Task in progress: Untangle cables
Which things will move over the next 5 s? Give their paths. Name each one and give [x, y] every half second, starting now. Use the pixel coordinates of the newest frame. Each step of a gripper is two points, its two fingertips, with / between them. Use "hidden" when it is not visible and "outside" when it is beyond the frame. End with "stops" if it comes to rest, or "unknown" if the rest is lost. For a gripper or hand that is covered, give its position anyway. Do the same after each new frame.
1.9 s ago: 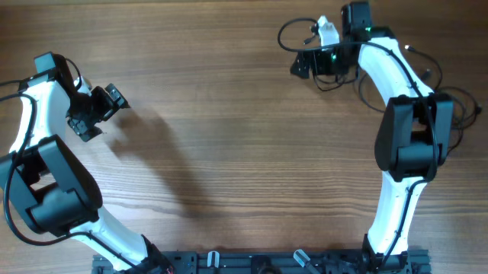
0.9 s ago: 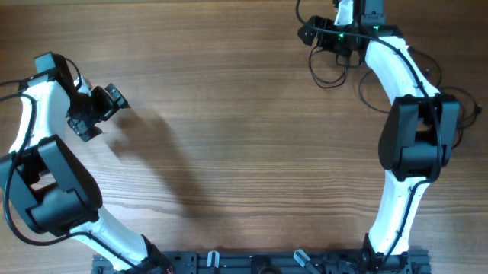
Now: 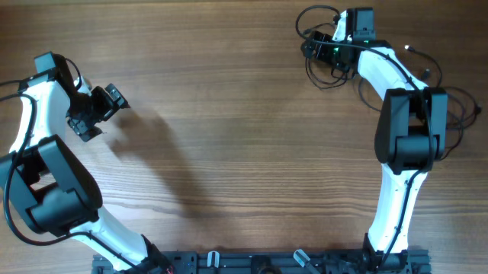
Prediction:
robot's left gripper: [104, 130]/[130, 107] [104, 130]/[130, 107] [104, 130]/[130, 107] [104, 130]/[130, 107] [104, 130]/[130, 107] [77, 101]/[109, 77] [95, 107]/[131, 86] [131, 111]/[166, 98] [160, 145]/[190, 139] [161, 173]/[192, 169] [148, 153]/[183, 153]
robot's right gripper: [302, 48]/[328, 58] [308, 58]/[336, 67] [320, 90]/[353, 96] [320, 52]/[352, 57] stops

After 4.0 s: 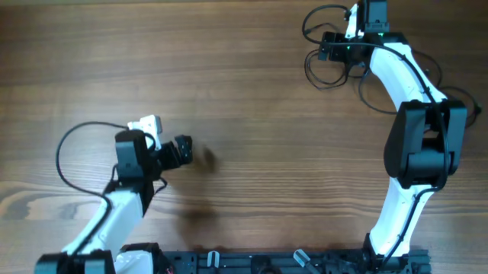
robot's left gripper: [160, 145]/[190, 139] [161, 173]/[192, 169] [148, 153]/[183, 153] [128, 145]/[168, 145] stops
robot's right gripper: [320, 49]/[352, 54] [320, 49]/[352, 54] [320, 49]/[352, 54] [320, 49]/[352, 54] [320, 49]/[352, 54] [312, 41]/[345, 45] outside [379, 77]/[441, 58] [347, 162]/[394, 154] [351, 200]/[396, 192] [360, 226]/[404, 216]

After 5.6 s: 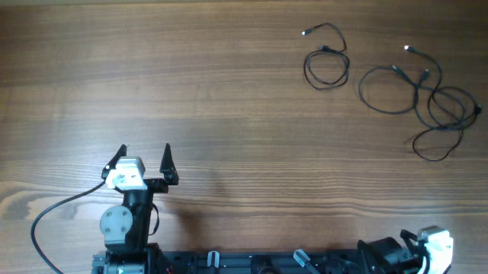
robot's right gripper: [360, 242]/[401, 231] [361, 228]/[401, 216] [360, 169]/[400, 147] [334, 148]/[370, 133] [326, 147]/[360, 137] [325, 149]/[363, 138] [349, 142]/[393, 136] [357, 138]/[401, 139] stops

